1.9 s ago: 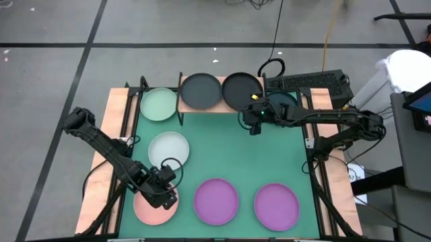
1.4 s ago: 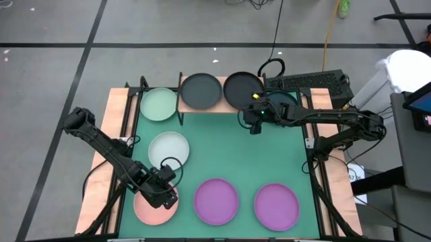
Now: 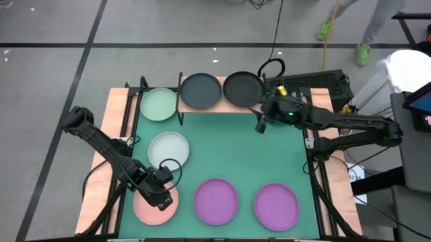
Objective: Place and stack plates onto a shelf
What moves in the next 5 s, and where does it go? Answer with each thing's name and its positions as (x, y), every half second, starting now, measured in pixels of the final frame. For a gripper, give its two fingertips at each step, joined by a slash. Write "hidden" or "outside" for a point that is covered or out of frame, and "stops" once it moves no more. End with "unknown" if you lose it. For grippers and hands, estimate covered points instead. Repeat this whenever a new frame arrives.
pink plate: (156, 203) (156, 203) (156, 203) (156, 203) (156, 203) (156, 202) (155, 202) (153, 200) (154, 195) (168, 179) (180, 158)
robot's left gripper: (165, 189)/(170, 197) (166, 183)/(170, 191) (161, 184)/(167, 190) (165, 201)/(172, 205) (168, 206)/(180, 210) (171, 207)/(179, 210) (172, 206)/(177, 208) (173, 206)/(173, 206) (171, 201)/(171, 201) (176, 190)/(176, 190) (184, 166)/(184, 166)
robot's right gripper: (248, 107)/(251, 100) (260, 127)/(262, 124) (250, 146)/(253, 143) (254, 158)/(255, 153) (261, 155)/(261, 150) (262, 155)/(263, 150) (263, 156)/(263, 150) (263, 155)/(263, 150) (263, 154)/(264, 149) (261, 156)/(263, 151) (255, 149)/(256, 145)

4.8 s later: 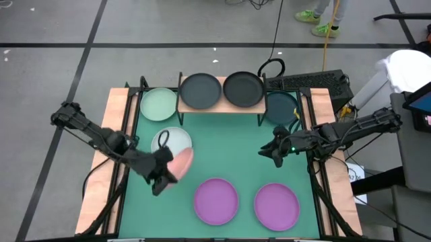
pink plate: (176, 169) (186, 142) (196, 115) (205, 88) (204, 85) (202, 86) stops
robot's left gripper: (178, 181)/(178, 181) (192, 137)/(192, 137) (198, 109)/(198, 110) (203, 107)/(203, 107) (201, 103)/(201, 104) (200, 103)/(200, 105) (200, 100)/(201, 106) (191, 97)/(193, 102) (185, 141)/(187, 144) (182, 155)/(183, 158) (184, 154)/(185, 158)
robot's right gripper: (258, 153)/(260, 149) (253, 138)/(254, 136) (255, 126)/(256, 124) (255, 126)/(256, 124) (255, 126)/(256, 124) (255, 126)/(256, 124) (255, 127)/(256, 124) (256, 125)/(257, 122) (256, 126)/(259, 123) (261, 161)/(264, 158) (271, 202)/(272, 196)

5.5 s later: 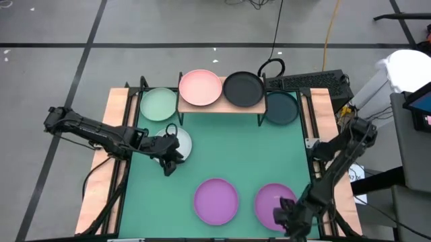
purple plate: (277, 206) (277, 206) (276, 206) (275, 203) (269, 192) (261, 177) (256, 159) (251, 138) (248, 116) (250, 95) (251, 79)
robot's right gripper: (285, 237)/(284, 231) (285, 233)/(284, 228) (284, 233)/(282, 228) (283, 228)/(283, 228) (278, 212)/(278, 212) (268, 197)/(268, 197) (263, 180)/(263, 180) (254, 159)/(254, 159) (250, 139)/(250, 139) (250, 117)/(250, 117) (250, 99)/(250, 99)

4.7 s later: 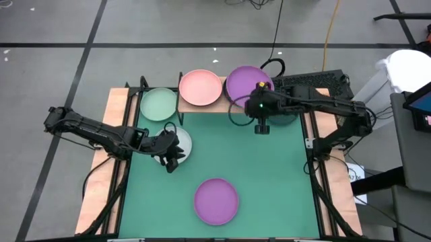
purple plate: (250, 87) (252, 73) (246, 73) (245, 83) stops
robot's right gripper: (250, 110)/(250, 110) (251, 95)/(251, 95) (246, 93)/(246, 93) (244, 103)/(244, 103) (243, 105)/(243, 105) (243, 106)/(243, 103) (246, 105)/(246, 99) (254, 106)/(256, 103) (250, 105)/(250, 105) (253, 101)/(253, 101) (254, 99)/(254, 99)

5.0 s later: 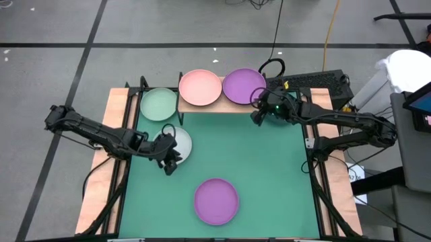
robot's left gripper: (180, 155)/(182, 159) (180, 155)/(182, 159) (179, 154)/(181, 158) (176, 152)/(178, 156) (171, 154)/(173, 158) (169, 157)/(172, 166) (165, 157)/(168, 169) (167, 159)/(167, 171) (166, 162)/(166, 169) (166, 162)/(166, 165) (167, 162)/(167, 162)
robot's right gripper: (254, 99)/(254, 99) (256, 98)/(256, 98) (261, 91)/(261, 91) (253, 100)/(253, 100) (246, 119)/(246, 119) (254, 136)/(254, 136) (260, 146)/(260, 146) (260, 152)/(260, 152) stops

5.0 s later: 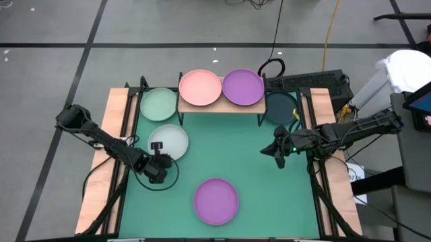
white plate: (168, 143) (173, 149) (180, 148) (185, 140) (190, 125) (189, 106) (189, 89) (196, 87) (199, 83) stops
robot's left gripper: (167, 162)/(167, 162) (172, 166)/(172, 166) (177, 168)/(177, 168) (181, 161)/(181, 161) (186, 148)/(186, 148) (188, 129)/(188, 130) (187, 109)/(187, 109) (193, 104)/(193, 105) (197, 102)/(197, 103) stops
robot's right gripper: (261, 152)/(261, 152) (265, 150)/(265, 150) (265, 147)/(265, 147) stops

